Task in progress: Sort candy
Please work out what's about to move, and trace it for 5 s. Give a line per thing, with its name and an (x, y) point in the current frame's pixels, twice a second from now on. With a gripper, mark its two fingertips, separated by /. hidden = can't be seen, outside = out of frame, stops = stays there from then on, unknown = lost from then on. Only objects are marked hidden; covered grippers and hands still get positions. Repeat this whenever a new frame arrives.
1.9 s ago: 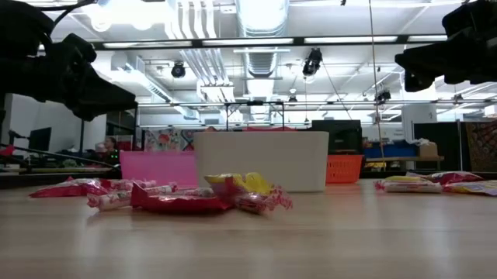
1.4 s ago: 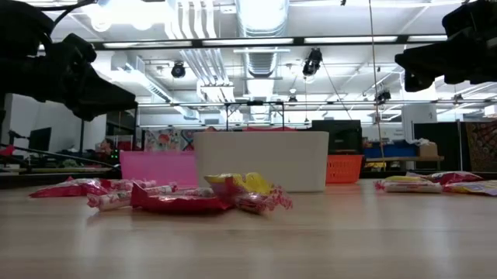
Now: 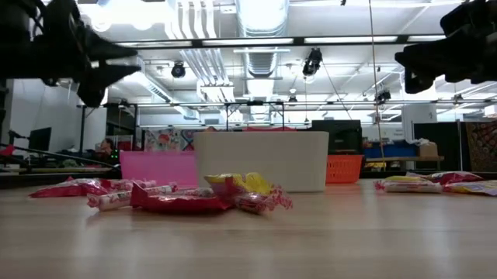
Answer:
robot's left gripper: (139, 64)/(137, 51) (141, 51)/(139, 36) (150, 74)/(148, 58) (156, 84)/(155, 71) (160, 67)/(158, 53) stops
robot's right gripper: (401, 67)/(395, 71) (400, 64)/(395, 73) (386, 72)/(384, 79) (378, 116)/(380, 122) (406, 145)/(409, 146) (409, 167)/(415, 168) (400, 179)/(406, 179) (401, 191)/(406, 189) (398, 189)/(404, 188) (396, 189)/(402, 187) (396, 187)/(398, 186)

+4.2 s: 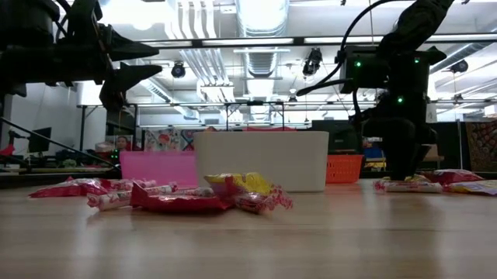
yellow candy packet: (405, 181) (402, 181) (397, 178) (385, 159) (360, 128) (330, 110) (332, 115) (328, 120) hidden hidden hidden
robot's left gripper: (160, 66)/(158, 53) (160, 66)/(158, 53) (160, 66)/(158, 53) (160, 66)/(158, 53) (160, 66)/(158, 52) (160, 68)/(159, 54) (160, 68)/(159, 55) (160, 69)/(159, 55) (161, 69)/(159, 55) (161, 69)/(159, 55) (165, 57)/(163, 44)
robot's right gripper: (397, 189)/(403, 187) (395, 189)/(401, 188) (396, 186)/(396, 186) (380, 154)/(380, 154) (353, 122)/(353, 123) (319, 103)/(319, 103) (333, 108)/(333, 108) (317, 130)/(319, 130) (317, 128)/(319, 128) (313, 117)/(314, 118) (289, 86)/(289, 87)

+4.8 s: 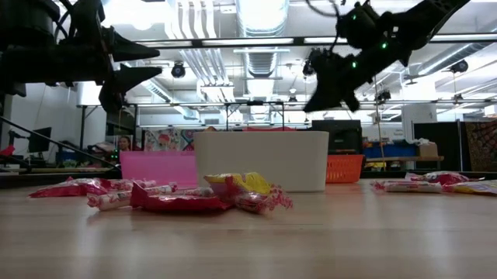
red candy packet: (69, 188) (69, 188) (69, 188) (69, 188) (69, 188) (69, 188) (73, 188) (77, 186) (100, 165) (138, 130) (170, 111)
robot's left gripper: (160, 67)/(159, 53) (170, 38)/(165, 23) (164, 27)/(156, 9) (162, 32)/(155, 10) (69, 110)/(67, 99) (60, 161)/(48, 166) (69, 183)/(61, 190) (67, 191)/(63, 195) (59, 187)/(58, 187) (109, 118)/(109, 117) (162, 116)/(162, 116)
robot's right gripper: (301, 108)/(302, 109) (292, 63)/(292, 64) (318, 67)/(318, 69) (342, 80)/(341, 82) (340, 75)/(339, 77) (340, 75)/(338, 77) (339, 75)/(338, 77) (339, 75)/(338, 77) (339, 75)/(338, 77) (339, 76)/(337, 78) (336, 78)/(335, 80)

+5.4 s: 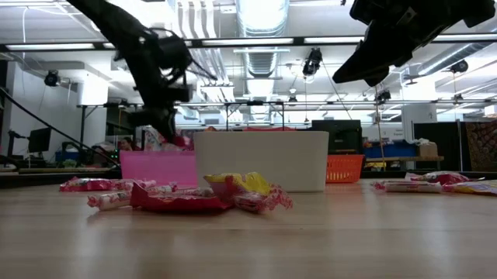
wrapped candy roll: (409, 187) (409, 187) (409, 187) (409, 187) (409, 187) (409, 187) (409, 187) (409, 187) (409, 187) (408, 187) (408, 157)
robot's left gripper: (172, 141)/(172, 141) (175, 142)/(172, 147) (190, 101)/(190, 99) (204, 63)/(203, 58) (197, 63)/(197, 59) (197, 61)/(197, 57) (194, 57)/(194, 52) (190, 56)/(190, 50) (188, 60)/(187, 54) stops
robot's right gripper: (335, 79)/(334, 81) (334, 80)/(334, 81) (351, 90)/(351, 93) (402, 131)/(403, 133) (420, 149)/(422, 151) (431, 160)/(429, 160) (411, 157)/(409, 157) (412, 157)/(407, 157) (413, 190)/(404, 186) (407, 195)/(406, 194) (400, 150)/(400, 150)

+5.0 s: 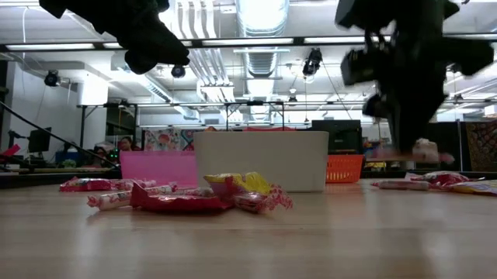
wrapped candy roll: (408, 157) (311, 40) (269, 115) (266, 124) (262, 132) hidden hidden hidden hidden hidden hidden
red candy packet: (88, 184) (88, 184) (88, 184) (88, 184) (88, 184) (88, 184) (88, 184) (87, 184) (86, 184) (93, 178) (123, 156)
robot's left gripper: (186, 61)/(186, 56) (171, 64)/(170, 58) (142, 88)/(142, 82) (139, 90)/(139, 85) (139, 93)/(139, 87) (131, 103)/(131, 98) (105, 135)/(109, 130) (92, 172)/(101, 173) (85, 186)/(89, 191) (84, 188)/(85, 188) (106, 130)/(106, 130)
robot's right gripper: (400, 150)/(400, 150) (303, 42)/(303, 42) (268, 115)/(268, 115) (268, 135)/(268, 135) (265, 133)/(265, 133) (265, 121)/(265, 120) (289, 87)/(288, 89) (294, 89)/(292, 91) (294, 89)/(292, 91) (294, 88)/(292, 91) (305, 95)/(303, 97)

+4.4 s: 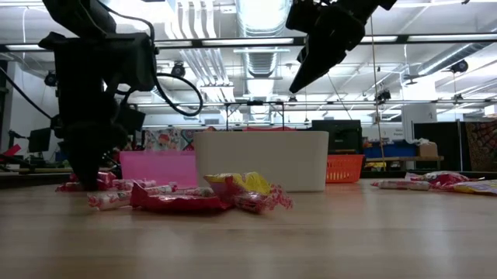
red candy packet: (87, 182) (117, 161) (147, 139) (172, 122) hidden hidden hidden hidden hidden hidden hidden
robot's left gripper: (84, 189)/(85, 189) (94, 146)/(94, 146) (152, 91)/(152, 91) (175, 129)/(175, 129) (160, 158)/(160, 158) (154, 157)/(155, 158) (170, 125)/(173, 125) (201, 75)/(202, 69) (203, 51)/(202, 43) (219, 36)/(218, 29) (224, 34)/(223, 27)
robot's right gripper: (294, 89)/(292, 91) (300, 92)/(298, 94) (318, 101)/(315, 103) (328, 100)/(325, 102) (328, 100)/(325, 103) (327, 100)/(324, 102) (263, 59)/(264, 61) (258, 53)/(259, 55) (365, 77)/(364, 82) (485, 116)/(486, 118) (476, 125)/(477, 127)

